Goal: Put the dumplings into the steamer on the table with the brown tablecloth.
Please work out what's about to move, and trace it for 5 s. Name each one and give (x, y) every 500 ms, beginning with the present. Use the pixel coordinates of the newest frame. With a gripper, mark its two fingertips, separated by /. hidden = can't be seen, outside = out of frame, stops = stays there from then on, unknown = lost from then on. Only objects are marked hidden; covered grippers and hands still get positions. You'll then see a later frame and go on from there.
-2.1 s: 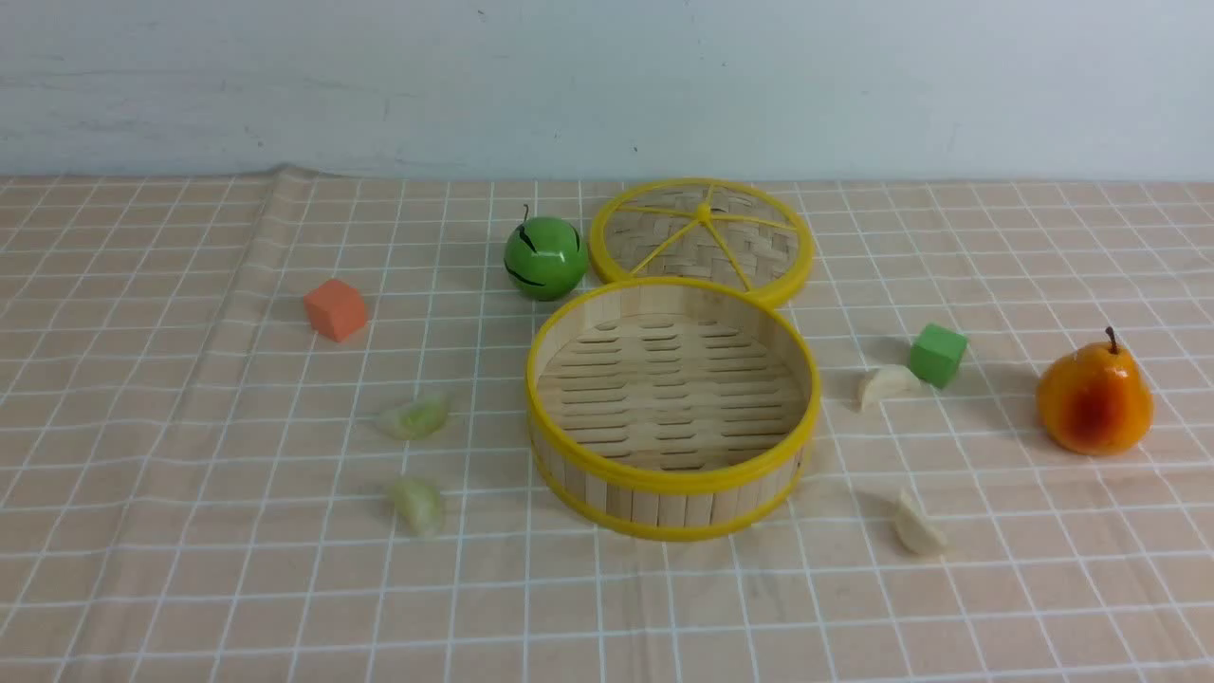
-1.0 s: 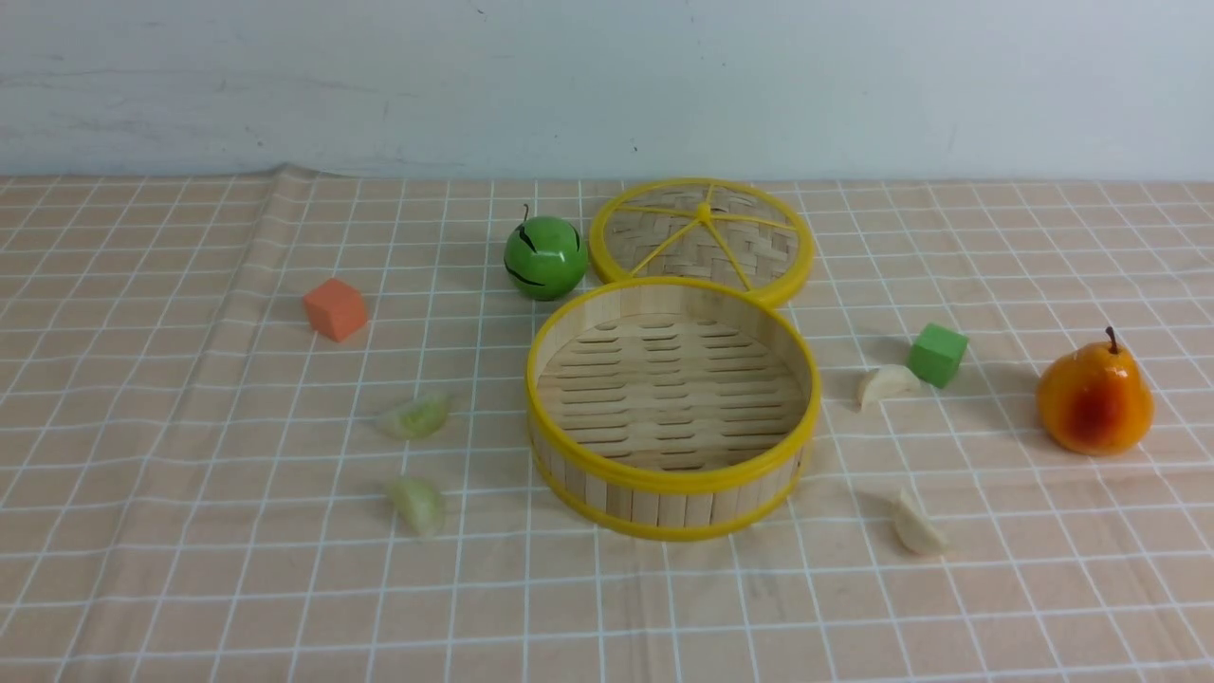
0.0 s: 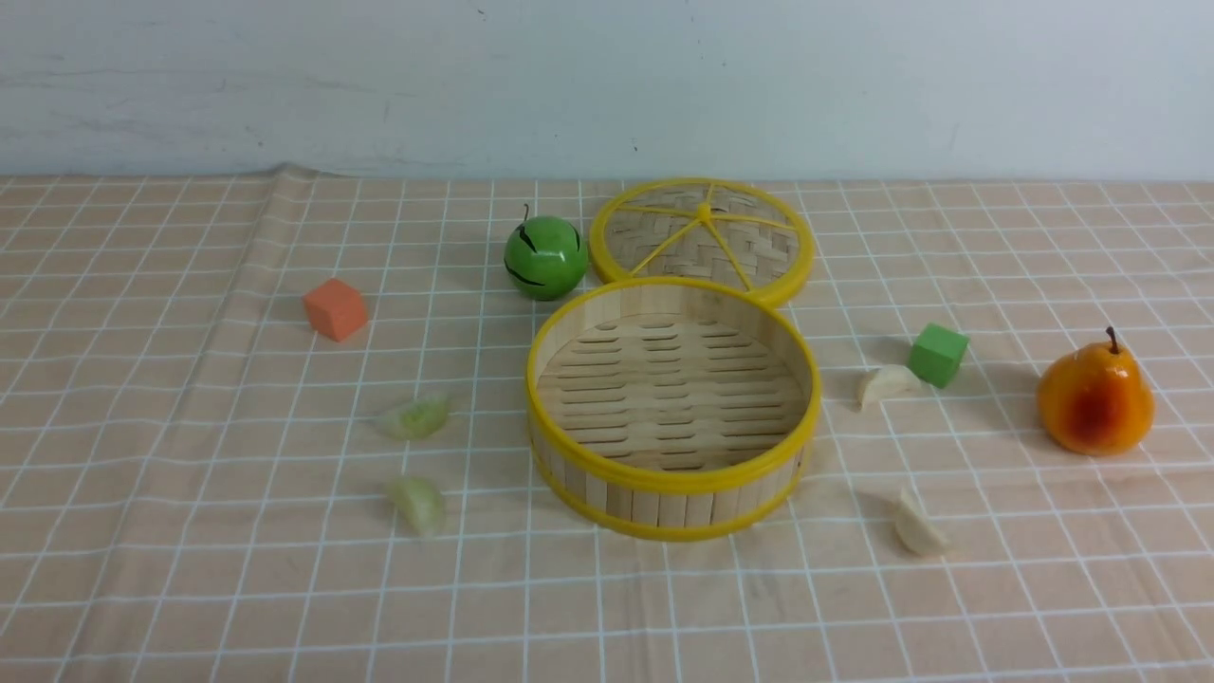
robot's left gripper: outside outside (30, 324)/(30, 324) (112, 423)/(112, 423) (122, 436)/(122, 436) (122, 436)/(122, 436) (122, 436)/(122, 436) (122, 457)/(122, 456) (357, 497)/(358, 497) (416, 535)/(464, 527) (378, 495)/(453, 486)
robot's right gripper: outside outside outside outside (1158, 461)/(1161, 461) (1140, 465)/(1146, 464) (1139, 465)/(1147, 464) (1167, 513)/(1176, 511) (1103, 478)/(1112, 478) (995, 541)/(1004, 538) (987, 546)/(998, 542)

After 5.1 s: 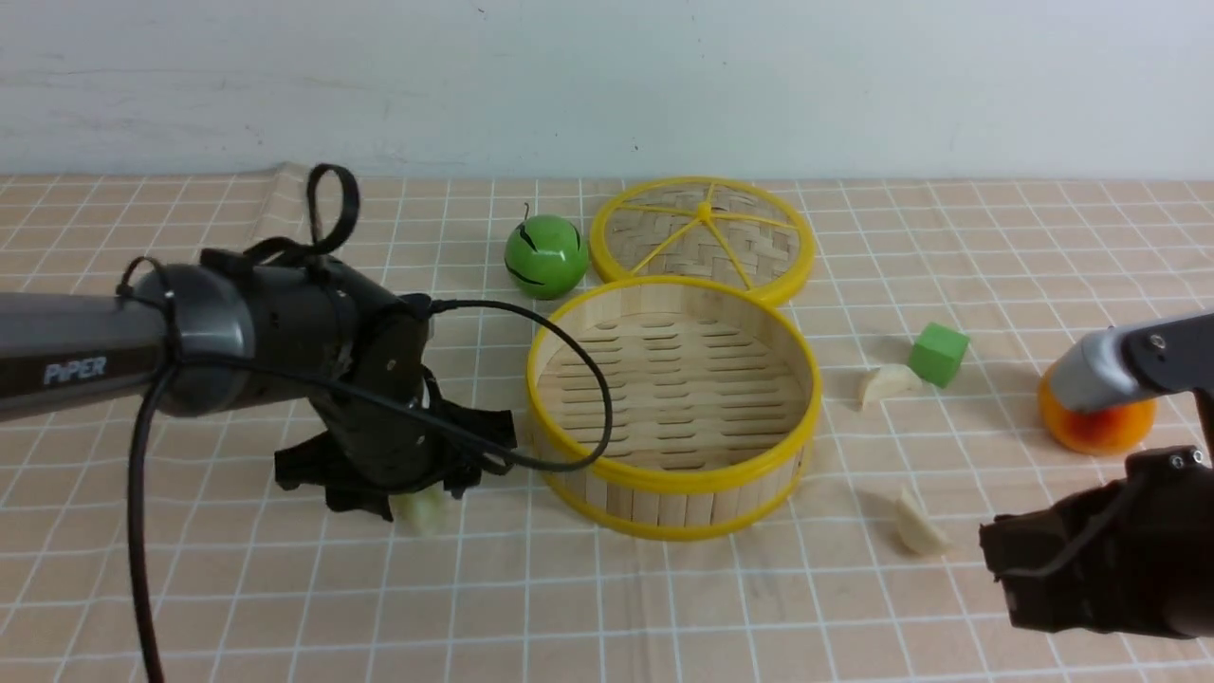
pale green dumpling: (417, 503) (434, 472) (536, 416) (637, 360) (647, 362) stops
robot's left gripper: (392, 498)/(457, 486) (425, 480)/(460, 474) (621, 334)/(655, 338) (619, 325)/(667, 332) (458, 228)/(521, 249) (376, 378)/(430, 399) (396, 410)/(440, 426) (511, 312)/(511, 312) (410, 390)/(451, 402) (398, 408)/(460, 429) (424, 423)/(449, 430)
robot's right gripper: (985, 547)/(997, 543) (983, 547)/(997, 543) (978, 534)/(995, 529) (971, 534)/(989, 528) (971, 534)/(990, 528) (970, 542)/(991, 535) (952, 551)/(975, 544) (950, 553)/(975, 544) (946, 559)/(971, 552) stops

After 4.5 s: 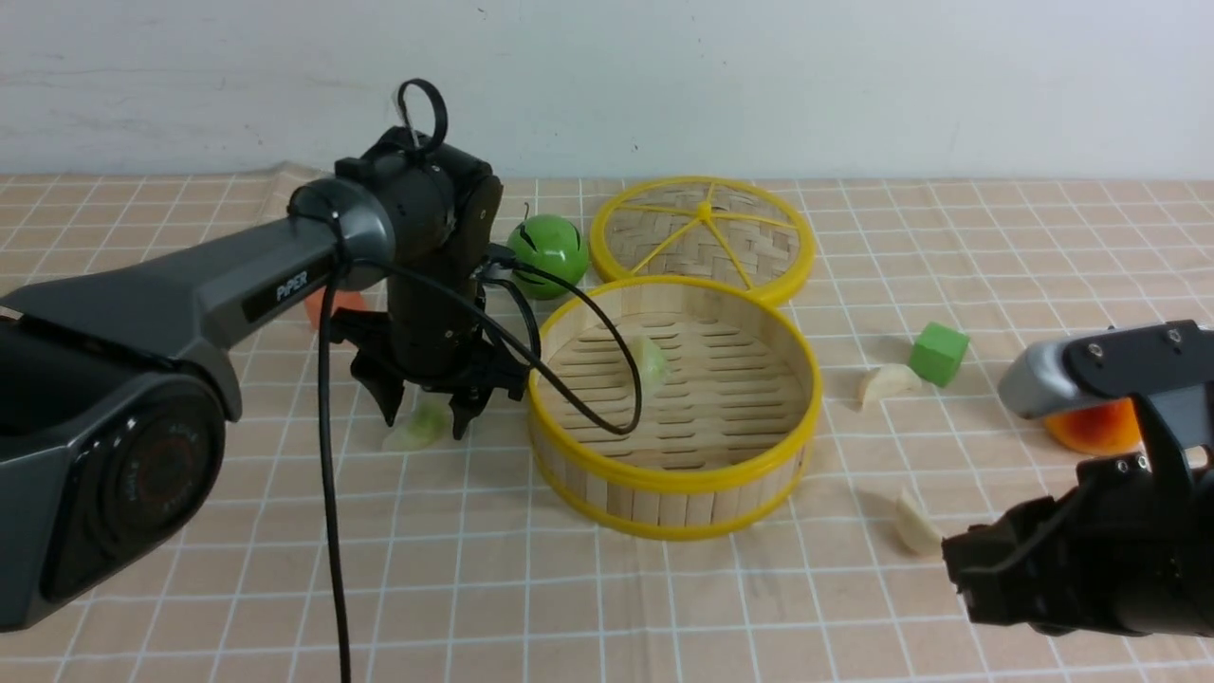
pale green dumpling: (421, 425) (423, 427) (426, 427) (446, 399) (444, 404) (450, 405) (537, 422) (624, 440) (638, 442) stops
robot's left gripper: (400, 409)/(459, 429) (424, 423)/(449, 430) (425, 421)/(451, 426) (447, 391)/(474, 395) (444, 396)/(472, 399) (444, 397)/(472, 399) (476, 368)/(505, 368) (639, 429)/(668, 430) (626, 420)/(685, 421) (507, 144)/(546, 146) (34, 354)/(67, 366)
robot's right gripper: (945, 560)/(971, 552) (944, 562)/(972, 553) (944, 562)/(973, 553) (943, 563)/(974, 554) (941, 564)/(974, 554) (940, 565)/(975, 555) (940, 568)/(975, 557) (939, 566)/(976, 555) (938, 567)/(977, 556) (957, 554)/(995, 537) (961, 402)/(1008, 400)

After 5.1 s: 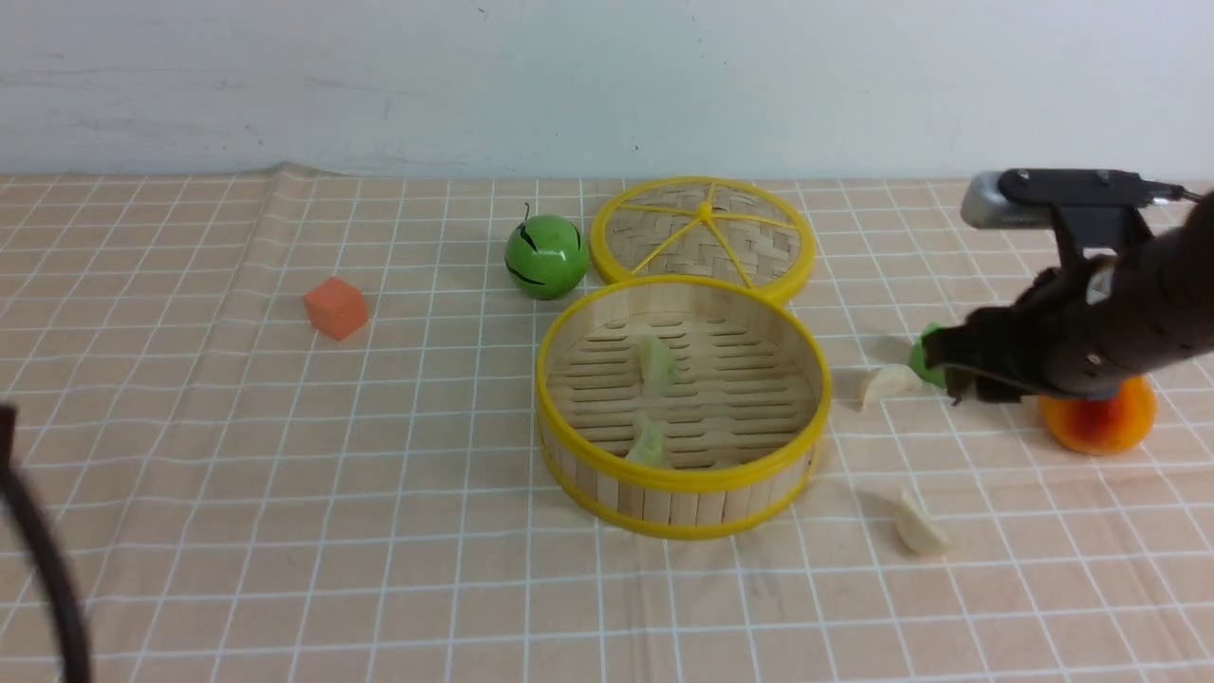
white dumpling: (886, 385) (884, 375) (882, 365) (837, 336) (743, 370) (730, 382) stops
white dumpling: (918, 526) (918, 526) (918, 526) (918, 526) (918, 526) (918, 526) (873, 452) (812, 383) (739, 408) (681, 429) (681, 429)
robot's left gripper: outside/(9, 422) outside outside outside outside outside outside/(5, 660) outside/(8, 661) outside/(7, 657) outside/(15, 636) outside/(5, 628)
robot's right gripper: (947, 383)/(1000, 381) (877, 362)/(941, 369) (869, 387)/(905, 388) (825, 318)/(850, 318) (707, 375)/(743, 367) (822, 341)/(883, 312) (904, 549)/(933, 536) (740, 360)/(768, 350) (691, 442)/(722, 416) (864, 228)/(888, 212) outside

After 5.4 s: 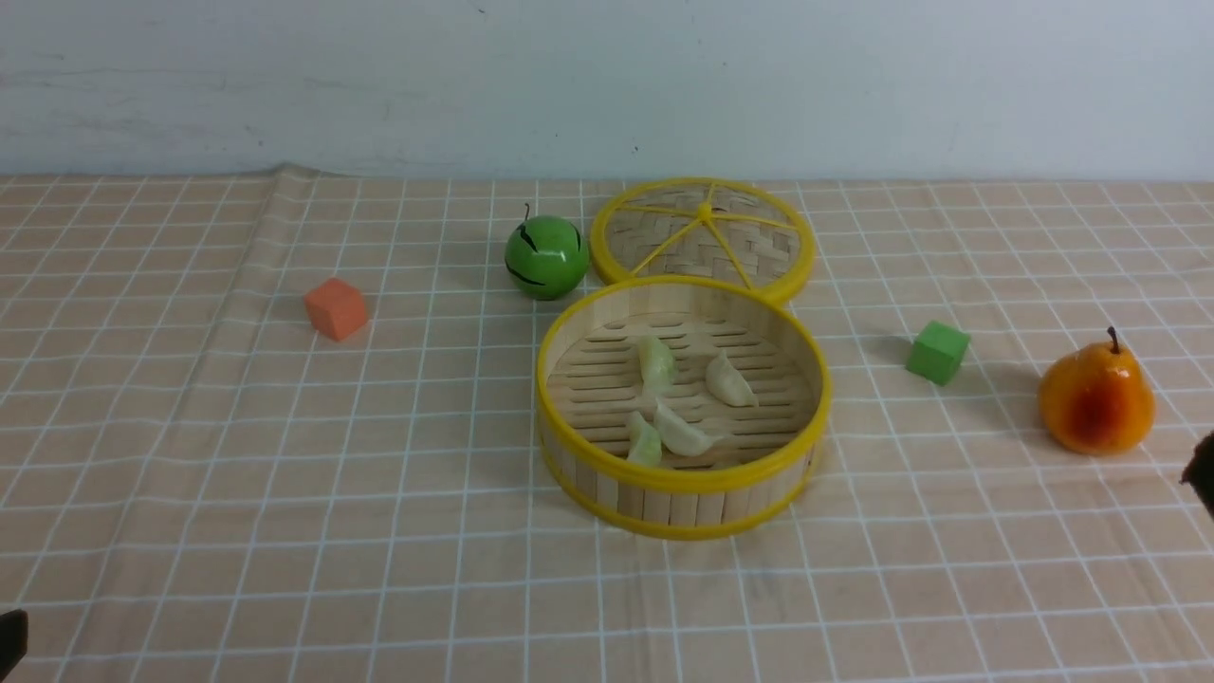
robot's left gripper: outside/(9, 633) outside/(29, 619) (86, 572)/(127, 584) outside outside outside stops
robot's right gripper: (1205, 446)/(1206, 446) (1195, 535)/(1198, 534) (1190, 540)/(1194, 539) (1188, 542)/(1194, 540) (1185, 544)/(1194, 542) (1183, 545)/(1196, 542) outside outside outside outside outside

